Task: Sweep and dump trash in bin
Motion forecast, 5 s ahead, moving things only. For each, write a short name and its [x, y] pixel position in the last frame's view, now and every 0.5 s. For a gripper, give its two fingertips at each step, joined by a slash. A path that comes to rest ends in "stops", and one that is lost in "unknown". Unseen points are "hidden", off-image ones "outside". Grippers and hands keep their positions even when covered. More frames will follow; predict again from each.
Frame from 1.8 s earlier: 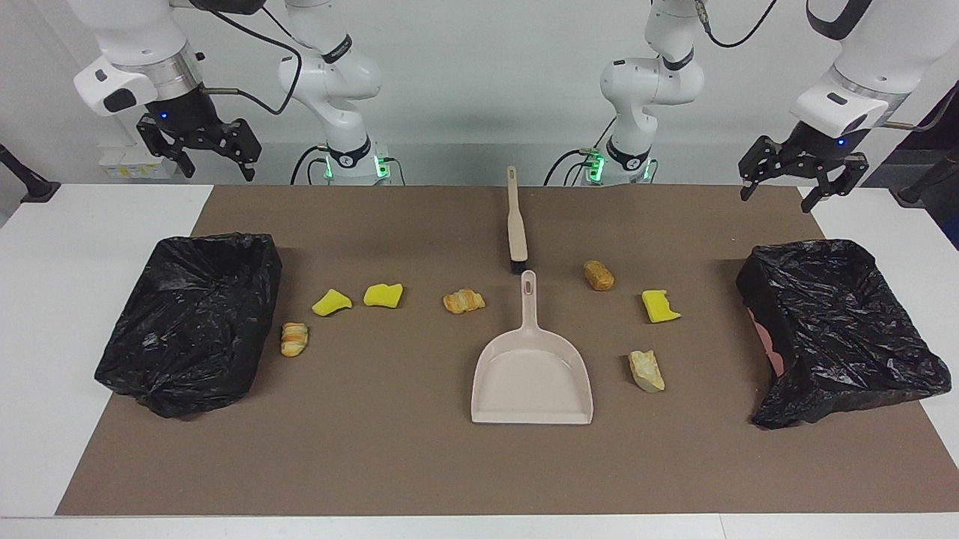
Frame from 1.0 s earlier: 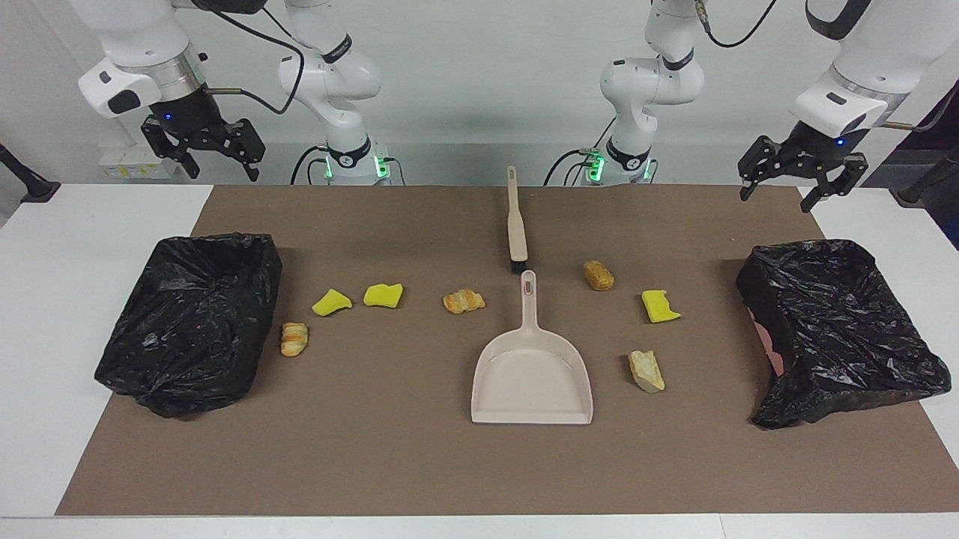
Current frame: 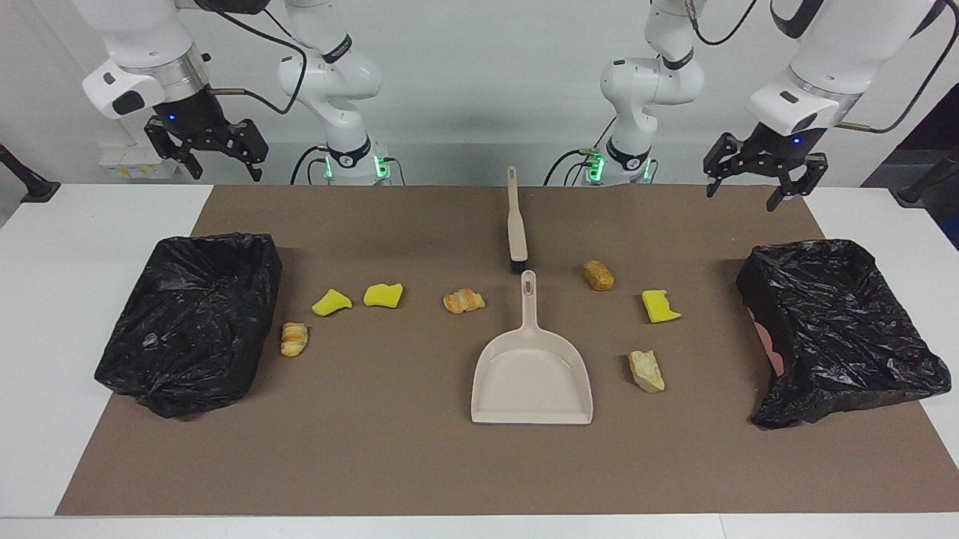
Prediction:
beige dustpan: [530, 368] [530, 368] [530, 368] [530, 368] [530, 368] [530, 368] [530, 368] [530, 369] [515, 377] [506, 367] [512, 335]
beige hand brush: [515, 223] [515, 223] [515, 223] [515, 223] [515, 223] [515, 223] hidden hidden [565, 234] [603, 258] [676, 308]
robot's left gripper: [713, 193]/[768, 206] [642, 190]/[693, 201] [558, 192]/[602, 198] [502, 190]/[538, 195] [492, 185]/[526, 190] [493, 185]/[526, 191] [495, 187]/[528, 191] [507, 192]/[518, 194] [530, 190]/[541, 192] [604, 209]/[616, 211] [682, 261]/[696, 265]
robot's right gripper: [200, 175]/[255, 178] [197, 175]/[253, 178] [225, 192]/[281, 192] [294, 238]/[348, 234] [381, 282]/[429, 277] [460, 289]/[505, 287] [491, 300]/[533, 301] [503, 302]/[534, 303] [504, 310]/[518, 311] [481, 307]/[497, 305] [457, 283]/[468, 275]

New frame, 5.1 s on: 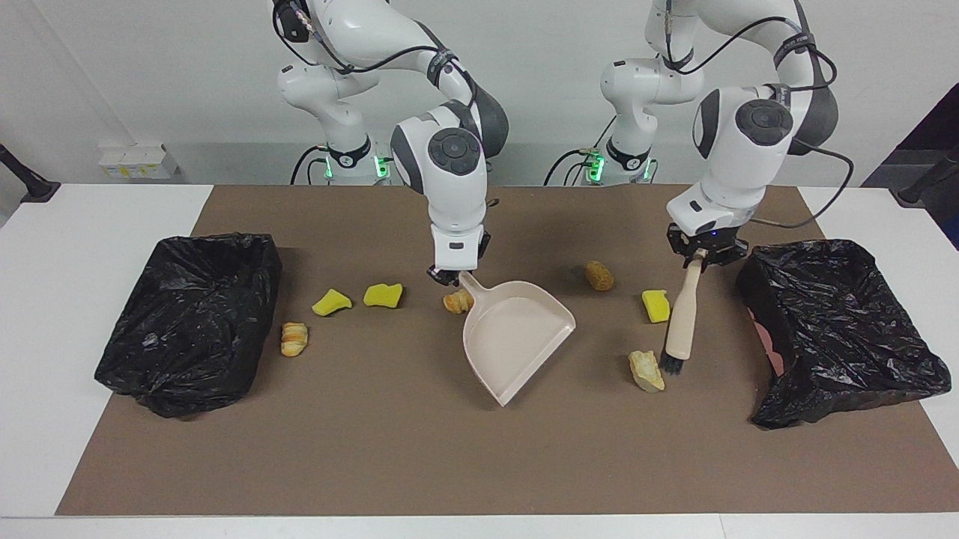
beige dustpan: [512, 332] [505, 312] stops
beige hand brush: [683, 314] [714, 365] [693, 352] [654, 335] [585, 310] [558, 297] [614, 284] [689, 271] [680, 259] [629, 253] [595, 260]
pale bread chunk: [646, 370] [646, 370] [645, 370] [621, 350] [559, 324] [532, 316] stops
robot's left gripper: [689, 267]/[703, 271] [724, 317]/[738, 321] [710, 311]/[723, 316] [672, 289]/[684, 295] [595, 267]/[606, 271] [545, 252]/[556, 254] [596, 236]/[608, 236] [655, 233]/[666, 229] [642, 230]/[650, 224] [582, 224]/[589, 218] [553, 237]/[559, 231]
robot's right gripper: [454, 284]/[465, 275] [440, 291]/[444, 279] [443, 300]/[445, 287] stops

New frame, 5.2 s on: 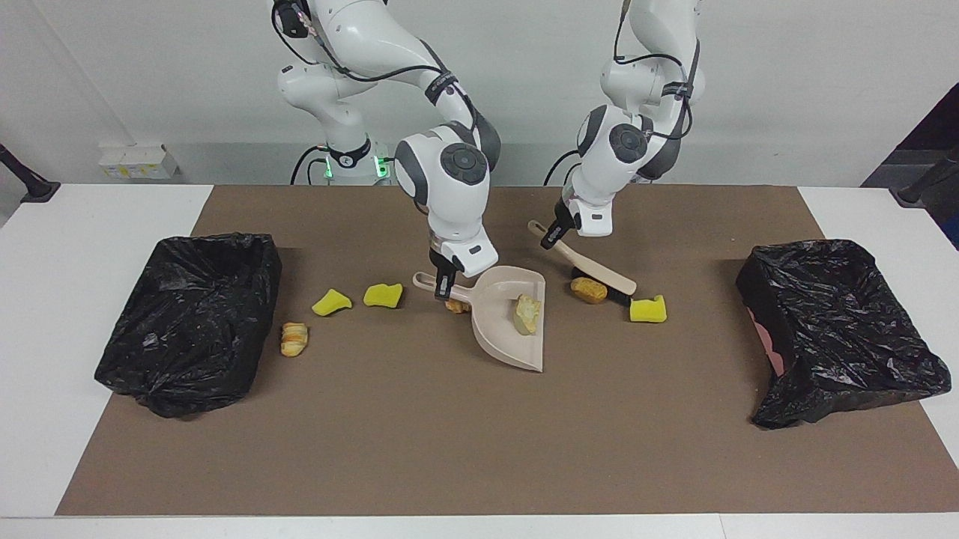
beige dustpan: [502, 313] [502, 313] [505, 308] [506, 303] [512, 299] [522, 296] [521, 298] [511, 304] [498, 307] [449, 303] [386, 304]
beige hand brush: [589, 268] [572, 279] [612, 278] [681, 291] [669, 301] [597, 298] [561, 284] [578, 278] [593, 265] [567, 241] [529, 215]
pale bread chunk: [526, 313] [526, 313] [527, 306] [528, 300] [535, 296] [541, 292] [528, 285] [523, 292] [513, 295] [467, 289] [404, 289]
brown bread roll: [589, 289] [573, 316] [568, 322] [568, 322] [569, 322] [565, 321] [523, 317] [513, 324] [501, 328] [450, 327] [383, 329]
yellow-green sponge piece: [647, 310] [646, 313] [646, 313] [646, 313] [638, 313] [577, 313] [540, 305] [535, 315] [523, 319] [476, 316] [409, 317]
robot's left gripper: [543, 249]/[549, 242] [529, 255]/[536, 248] [573, 242]/[582, 237] [656, 249]/[667, 246] [647, 263]/[658, 261] [585, 256]/[596, 256] [550, 240]/[561, 241] [556, 240]/[566, 238] [568, 227]/[579, 224] [546, 204]/[557, 202] [511, 178]/[520, 177]
robot's right gripper: [443, 300]/[445, 287] [443, 300]/[445, 287] [445, 302]/[446, 290] [447, 302]/[446, 289] [456, 298]/[455, 285] [465, 297]/[463, 285] [465, 300]/[463, 288] [450, 306]/[449, 294] [435, 310]/[434, 297] [380, 312]/[380, 298] [308, 316]/[310, 302]

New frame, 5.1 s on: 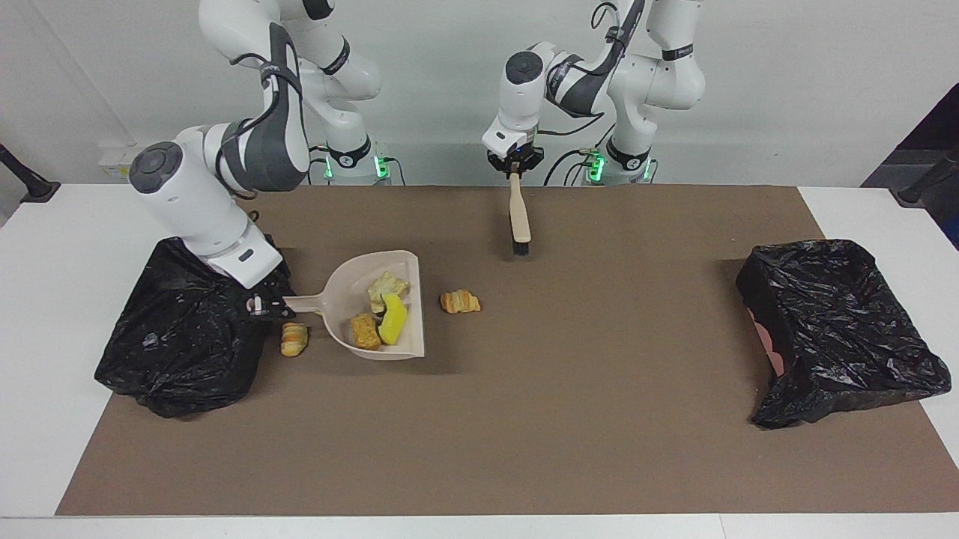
beige dustpan: [369, 304] [283, 297] [193, 291] [156, 295] [148, 287] [135, 275] [175, 274] [253, 293] [328, 313] [363, 312] [400, 306]
pale bread chunk: [387, 289] [307, 283] [219, 281] [183, 286] [197, 291] [216, 296] hidden hidden [222, 298] stops
brown bread roll: [364, 329] [275, 322] [176, 315] [139, 316] [164, 324] [202, 336] [216, 340] stops
yellow-green sponge piece: [391, 317] [305, 311] [210, 306] [173, 315] [196, 324] [206, 330] stops
robot's left gripper: [506, 178]/[516, 177] [503, 179]/[512, 179] [502, 180]/[511, 180] [487, 185]/[514, 184] [542, 220]/[582, 223] [642, 222]/[693, 230] [715, 196]/[773, 206] [735, 193]/[793, 204] [734, 194]/[792, 204] [737, 193]/[796, 203] [745, 194]/[804, 202]
robot's right gripper: [289, 317]/[291, 303] [199, 304]/[203, 289] [103, 283]/[113, 270] [54, 272]/[66, 258] [55, 257]/[65, 242] [38, 236]/[51, 222] [67, 229]/[80, 215] [177, 255]/[189, 242] [259, 259]/[275, 248] [319, 242]/[336, 236] [385, 226]/[403, 224]

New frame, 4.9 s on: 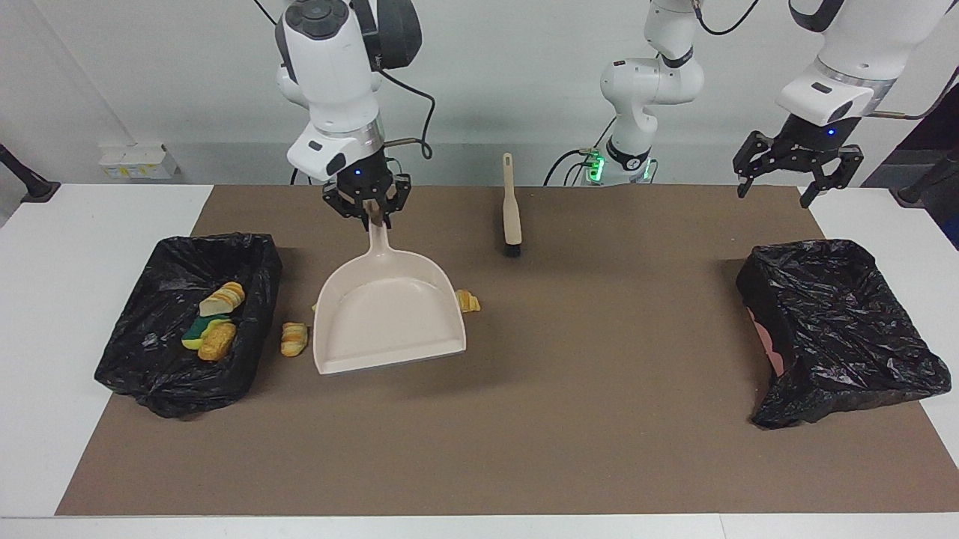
beige dustpan: [387, 305] [457, 312] [501, 345] [510, 366] stops
beige hand brush: [511, 208] [511, 208] hidden hidden hidden [511, 208] [511, 208] [511, 208] [511, 208] hidden [454, 225]
robot's left gripper: [745, 194]/[804, 202] [745, 194]/[804, 202] [745, 194]/[804, 202] [745, 194]/[804, 202] [732, 191]/[791, 201] [720, 188]/[778, 199] [643, 238]/[697, 248] [545, 275]/[592, 282] [492, 292]/[535, 297] [495, 308]/[529, 311] [510, 313]/[524, 315]
robot's right gripper: [370, 228]/[388, 226] [453, 240]/[469, 240] [491, 275]/[507, 275] [501, 304]/[518, 304] [490, 278]/[533, 279] [494, 230]/[535, 230] [493, 196]/[530, 196] [491, 191]/[524, 192] [499, 184]/[522, 185] [507, 185]/[516, 186] [465, 188]/[474, 191]

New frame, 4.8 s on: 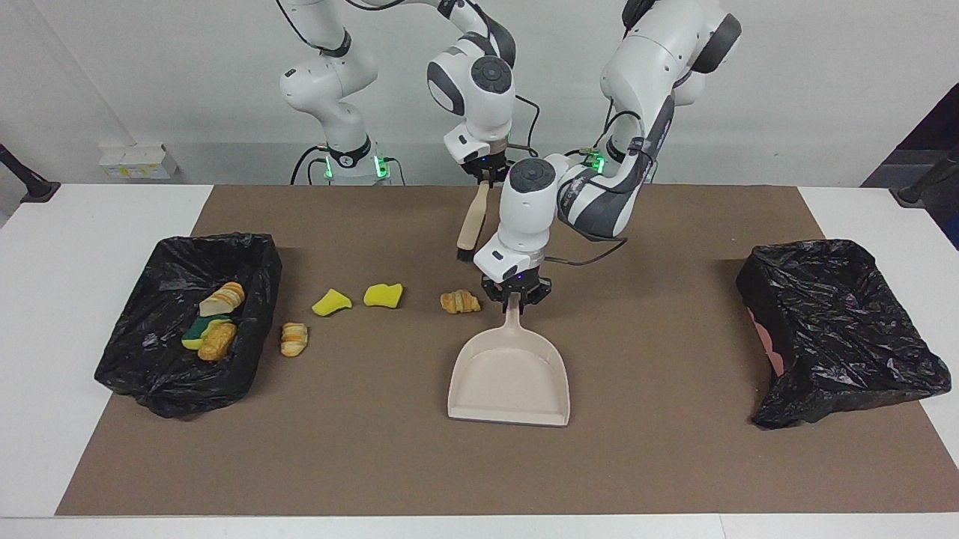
beige dustpan: [509, 370] [534, 359] [549, 336] [548, 308] [545, 301] [539, 292] [539, 292] [539, 292] [539, 290] [536, 284] [533, 281]
beige hand brush: [475, 216] [410, 246] [342, 275] [288, 295] [309, 307] [388, 299] [450, 281] [483, 267] [451, 261] [394, 253] [382, 243]
small croissant: [460, 301] [460, 301] [460, 301] [460, 301] [460, 301] [463, 300] [496, 292] [517, 286] [520, 282] [517, 278] [514, 275]
striped bread roll: [294, 338] [294, 338] [294, 338] [294, 338] [297, 338] hidden hidden [484, 304] stops
yellow sponge wedge: [331, 302] [331, 302] [331, 302] [331, 302] [339, 300] [391, 286] [392, 283] stops
yellow sponge piece: [384, 295] [384, 295] [384, 295] [384, 295] [387, 293] [413, 279] [425, 272] stops
robot's left gripper: [505, 311]/[520, 312] [545, 309]/[559, 314] [604, 291]/[614, 301] [601, 277]/[607, 288] [598, 272]/[603, 282] [591, 266]/[596, 276] [591, 266]/[596, 276] [591, 266]/[596, 276] [592, 266]/[596, 276] [590, 265]/[593, 275] [585, 261]/[588, 271]
robot's right gripper: [481, 184]/[491, 186] [421, 210]/[431, 214] [352, 240]/[363, 244] [296, 254]/[306, 257] [305, 268]/[316, 271] [382, 263]/[392, 263] [436, 252]/[446, 250] [489, 233]/[499, 230] [444, 221]/[454, 218] [392, 215]/[402, 216] [391, 205]/[400, 208]

